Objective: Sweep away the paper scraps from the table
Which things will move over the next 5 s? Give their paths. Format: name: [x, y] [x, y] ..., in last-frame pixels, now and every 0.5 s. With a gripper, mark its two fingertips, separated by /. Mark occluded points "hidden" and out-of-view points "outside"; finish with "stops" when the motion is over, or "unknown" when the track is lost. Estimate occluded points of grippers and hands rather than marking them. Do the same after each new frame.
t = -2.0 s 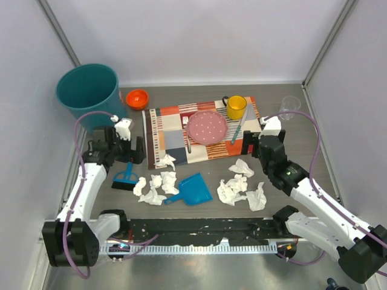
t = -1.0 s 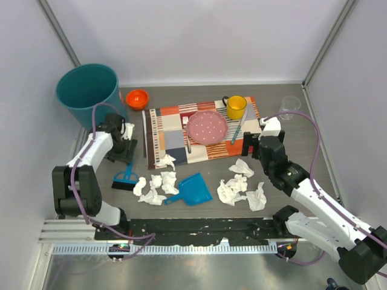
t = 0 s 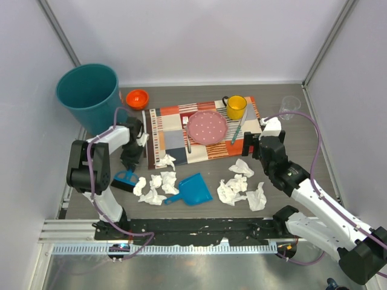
blue hand brush: [126, 178] [130, 147] [153, 154] [155, 155] [154, 155] [175, 151] [237, 140] [253, 141] [256, 141] [258, 152] [252, 165]
blue dustpan: [192, 190] [192, 190] [192, 190] [192, 190] [192, 190] [192, 190] [192, 190] [192, 190] [192, 191] [194, 196] [202, 192]
robot's left gripper: [131, 170]/[132, 170] [134, 134]/[135, 135] [160, 143]/[161, 144] [161, 144]/[162, 145] [161, 144]/[162, 145] [155, 137]/[171, 153] [170, 176]/[175, 190] [168, 194]/[171, 206] [168, 195]/[171, 205] [172, 204]/[172, 205] [178, 195]/[178, 196]
robot's right gripper: [246, 142]/[268, 141] [224, 132]/[241, 131] [171, 127]/[182, 126] [166, 130]/[172, 130] [162, 135]/[164, 135] [178, 134]/[179, 134] [244, 125]/[246, 125] [259, 128]/[260, 128] [261, 128]/[263, 128] [262, 135]/[264, 135] [254, 146]/[255, 146]

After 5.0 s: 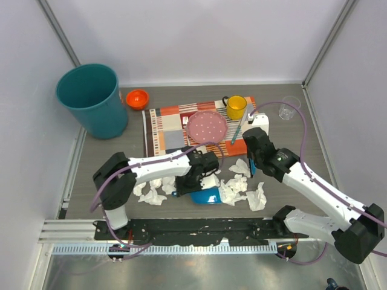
blue hand brush: [252, 165] [257, 161] [249, 167] [238, 169] [227, 169] [220, 169] [220, 165] [233, 160] [237, 175] [225, 197] [220, 193]
blue dustpan: [202, 192] [196, 195] [195, 195] [197, 195] [198, 191] [197, 188] [196, 184] [196, 183] stops
crumpled white paper scrap: [169, 183] [169, 183] [169, 183] [169, 183] [169, 182] [169, 180] [169, 177] stops
crumpled white paper scrap: [241, 168] [241, 168] [236, 166] [228, 165] [218, 170] [213, 172] [209, 169] stops
crumpled white paper scrap: [238, 183] [238, 183] [237, 184] [227, 186] [218, 190] [211, 191] [209, 187] [210, 184] [210, 183] [209, 182] [209, 179]
crumpled white paper scrap: [230, 194] [229, 194] [229, 194] [224, 198] [221, 200] [213, 200] [211, 197] [212, 194] [212, 193] [211, 192] [207, 188]
robot's left gripper: [179, 195]/[179, 195] [173, 195]/[173, 195] [172, 195]/[173, 196] [175, 196]/[175, 196] [177, 193]/[178, 194] [178, 191]/[178, 192] [178, 188]/[178, 189] stops
robot's right gripper: [254, 146]/[256, 146] [258, 140]/[260, 140] [251, 152]/[253, 152] [240, 153]/[241, 153] [230, 154]/[232, 154] [222, 154]/[223, 154] [221, 151]/[223, 150] [233, 144]/[235, 143] [245, 165]/[247, 165] [232, 188]/[234, 188] [227, 175]/[229, 176]

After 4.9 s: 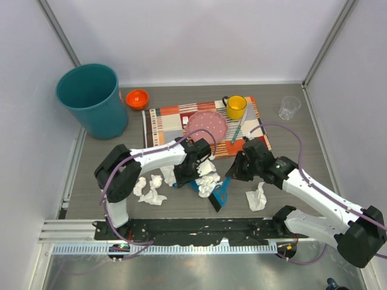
blue hand brush: [220, 194] [215, 186] [213, 178] [222, 165] [235, 160] [244, 155] [241, 155] [238, 157] [236, 159] [236, 162] [236, 165]
blue dustpan: [196, 181] [195, 181] [196, 182] [195, 179] [196, 174] [190, 160] [179, 144] [160, 108] [141, 85] [118, 72] [80, 81]
crumpled white paper scrap: [208, 168] [207, 167] [207, 167] [206, 165] [206, 162] [200, 160] stops
crumpled white paper scrap: [209, 179] [207, 179] [206, 178] [207, 177] [207, 173] [201, 157] [189, 141] [169, 108] [149, 87] [126, 75] [89, 81]
crumpled white paper scrap: [207, 188] [208, 189] [210, 186] [213, 182] [215, 177] [208, 159] [198, 140] [177, 104] [157, 82] [134, 69] [95, 75]
robot's left gripper: [180, 186]/[180, 186] [179, 186]/[179, 186] [179, 187]/[180, 188] [178, 185]/[179, 186] [178, 182]/[178, 183] [173, 169]/[173, 170] [162, 157]/[163, 157] [149, 132]/[149, 132] [131, 108]/[132, 109] [110, 99]/[110, 99] [67, 102]/[68, 102]
robot's right gripper: [227, 176]/[229, 176] [224, 167]/[225, 167] [223, 160]/[224, 160] [232, 151]/[233, 151] [247, 143]/[248, 144] [256, 140]/[258, 140] [252, 140]/[253, 140] [248, 140]/[250, 141] [247, 141]/[249, 142] [246, 145]/[247, 145] [245, 148]/[247, 148]

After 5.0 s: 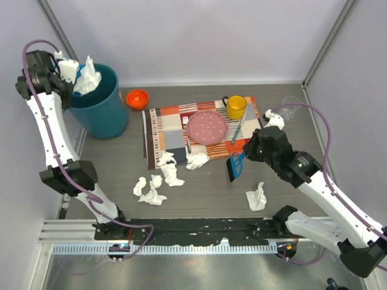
blue hand brush: [236, 165] [235, 165] [242, 162] [256, 159] [264, 168] [264, 190] [221, 183] [212, 167] [209, 157] [208, 164] [229, 158]
blue dustpan: [77, 82] [55, 85] [58, 71] [69, 56] [135, 117] [159, 151] [159, 154] [157, 155] [155, 161] [159, 162] [162, 166]
crumpled white paper scrap: [197, 161] [197, 161] [197, 161] [197, 161] [197, 161] [197, 161] [196, 160] [195, 160] [193, 161] [189, 165] [187, 166]
crumpled white paper scrap: [85, 82] [83, 94] hidden hidden hidden hidden hidden hidden hidden hidden hidden
crumpled white paper scrap: [91, 76] [88, 98] hidden hidden hidden hidden hidden hidden hidden hidden hidden
crumpled white paper scrap: [256, 198] [256, 198] [256, 198] [256, 198] [256, 198] [255, 198] [212, 179] [199, 175] [200, 176] [200, 180] [200, 182]
robot's left gripper: [65, 105]/[67, 106] [44, 110]/[45, 110] [39, 77]/[39, 78] [49, 76]/[49, 77] [119, 137]/[120, 138] [138, 165]/[138, 166] [135, 164]/[136, 164] [132, 164]/[132, 165] [130, 174]/[131, 175] [133, 173]/[134, 174] [139, 174]/[140, 175]
robot's right gripper: [245, 148]/[247, 148] [244, 148]/[246, 148] [247, 146]/[249, 146] [263, 140]/[265, 140] [262, 148]/[264, 148] [268, 178]/[270, 178] [221, 163]/[223, 163] [216, 151]/[217, 151] [204, 144]/[205, 143] [198, 157]/[199, 155] [231, 143]/[232, 142]

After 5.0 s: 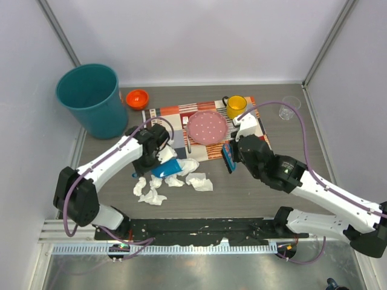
blue hand brush: [230, 157] [226, 183] [213, 182] [196, 181] [195, 180] [217, 158] [205, 158] [190, 167] [192, 163] [207, 150] [223, 148]
blue dustpan: [162, 167] [166, 192] [166, 194] [169, 190] [169, 183] [169, 183] [169, 182] [168, 180] [169, 175] [173, 164] [168, 144]
crumpled white paper scrap: [173, 178] [174, 178] [174, 179] [177, 177] [177, 173] [179, 173] [178, 175] [172, 180] [173, 176] [173, 166] [167, 146]
crumpled white paper scrap: [155, 181] hidden [146, 182] [145, 182] [145, 181] [145, 181] [145, 181] [145, 181] [145, 179] [148, 175] [148, 173]
crumpled white paper scrap: [187, 166] [188, 166] [191, 166] [189, 166] [186, 163] [197, 158] [192, 160] [180, 165] [180, 161] [187, 156] [187, 155]
crumpled white paper scrap: [200, 182] [200, 182] [198, 181] [187, 177] [182, 168] [183, 168] [184, 167] [176, 168] [176, 162] [180, 157] [179, 156]
robot's left gripper: [139, 175]/[139, 175] [141, 193]/[141, 194] [143, 196]/[143, 196] [147, 192]/[147, 193] [146, 188]/[147, 188] [147, 188]/[147, 189] [147, 188]/[147, 188] [146, 186]/[146, 187] [151, 185]/[152, 186] [153, 179]/[153, 179] [150, 159]/[151, 160]
robot's right gripper: [231, 143]/[232, 142] [230, 166]/[231, 166] [217, 167]/[219, 167] [195, 165]/[196, 165] [191, 168]/[193, 167] [219, 143]/[221, 143] [204, 149]/[205, 148] [186, 159]/[187, 157] [188, 155]/[189, 154] [212, 139]/[214, 138] [228, 137]/[230, 136]

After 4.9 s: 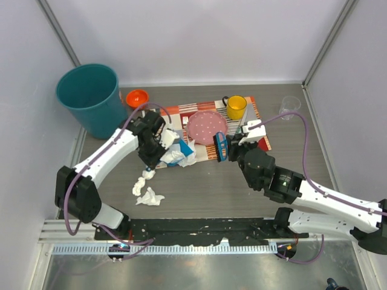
blue hand brush: [223, 147] [223, 150] [224, 153] [224, 155] [224, 157] [223, 159] hidden hidden hidden hidden hidden
blue dustpan: [174, 153] [151, 113] [131, 78] [98, 78] [68, 75] [55, 67] [53, 60] [63, 66] [98, 101] [106, 108] [106, 109]
crumpled white paper scrap: [172, 155] [152, 115] [131, 83] [100, 81] [74, 80] [85, 83] hidden hidden hidden hidden hidden
crumpled white paper scrap: [187, 155] [186, 155] [186, 155] [186, 155] [186, 155] [186, 155] [186, 155] [186, 156] [187, 171] [188, 186] [189, 190]
crumpled white paper scrap: [180, 156] [178, 156] [178, 156] [178, 156] [178, 156] [178, 156] [178, 156] [178, 156] [177, 170] [178, 187] [179, 192]
robot's left gripper: [153, 167]/[153, 168] [137, 134]/[137, 135] [122, 104]/[123, 105] [88, 90]/[89, 90] [51, 100]/[52, 101] [38, 89]/[39, 89] [29, 80]/[30, 81] [49, 91]/[50, 92] [91, 132]/[92, 132] [97, 132]/[98, 132] [97, 134]/[98, 134]
robot's right gripper: [228, 136]/[230, 136] [227, 139]/[229, 139] [228, 142]/[230, 141] [229, 145]/[231, 145] [227, 146]/[229, 146] [225, 147]/[226, 147] [211, 149]/[213, 148] [184, 133]/[185, 131] [170, 149]/[171, 147] [172, 167]/[172, 165] [151, 149]/[151, 148]

